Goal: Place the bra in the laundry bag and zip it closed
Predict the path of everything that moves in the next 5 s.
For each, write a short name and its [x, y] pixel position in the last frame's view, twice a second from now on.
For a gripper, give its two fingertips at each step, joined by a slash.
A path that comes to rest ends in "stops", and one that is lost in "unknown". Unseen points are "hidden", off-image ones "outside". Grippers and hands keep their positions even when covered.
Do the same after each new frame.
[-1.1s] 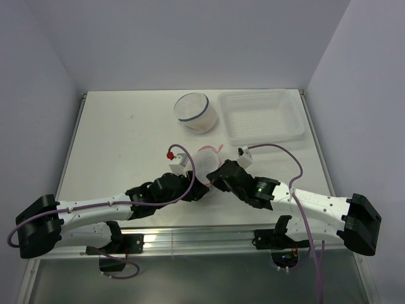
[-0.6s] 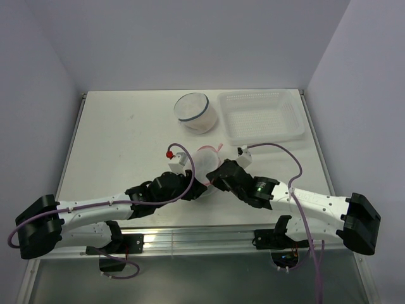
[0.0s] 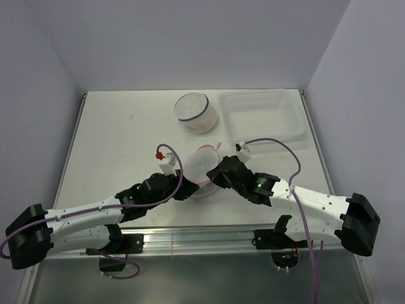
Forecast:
white mesh laundry bag with pink zipper: [202, 170] [196, 170] [187, 169] [193, 170] [192, 170] [188, 169] [185, 167] [189, 167] stops
robot's left gripper: [198, 185]/[198, 185] [174, 182]/[174, 182] [186, 189]/[186, 189] [206, 183]/[206, 183] [206, 184]/[206, 184] [191, 187]/[191, 187] [184, 186]/[184, 186] [206, 179]/[206, 179] [211, 180]/[211, 180] [211, 180]/[211, 180] [189, 184]/[189, 184]
robot's right gripper: [209, 173]/[209, 173] [205, 165]/[205, 165] [191, 154]/[202, 155] [201, 177]/[213, 178] [204, 177]/[204, 177] [212, 162]/[212, 162] [194, 152]/[199, 152] [206, 159]/[219, 160] [205, 165]/[217, 167] [207, 171]/[208, 171] [202, 154]/[202, 154]

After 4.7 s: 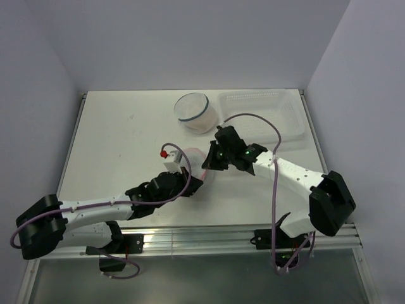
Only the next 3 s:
white mesh laundry bag with pink zipper: [193, 168] [188, 167] [188, 163] [194, 156] [197, 153] stops
robot's left gripper: [202, 182]/[202, 182] [180, 184]/[180, 184] [174, 182]/[174, 182] [163, 186]/[170, 183] [162, 183]/[171, 180] [159, 169]/[169, 166] [149, 167]/[161, 165]
robot's right gripper: [204, 166]/[204, 166] [198, 155]/[198, 155] [198, 156]/[198, 156] [207, 146]/[207, 146] [199, 130]/[209, 130] [210, 125]/[230, 127] [237, 150]/[256, 151]

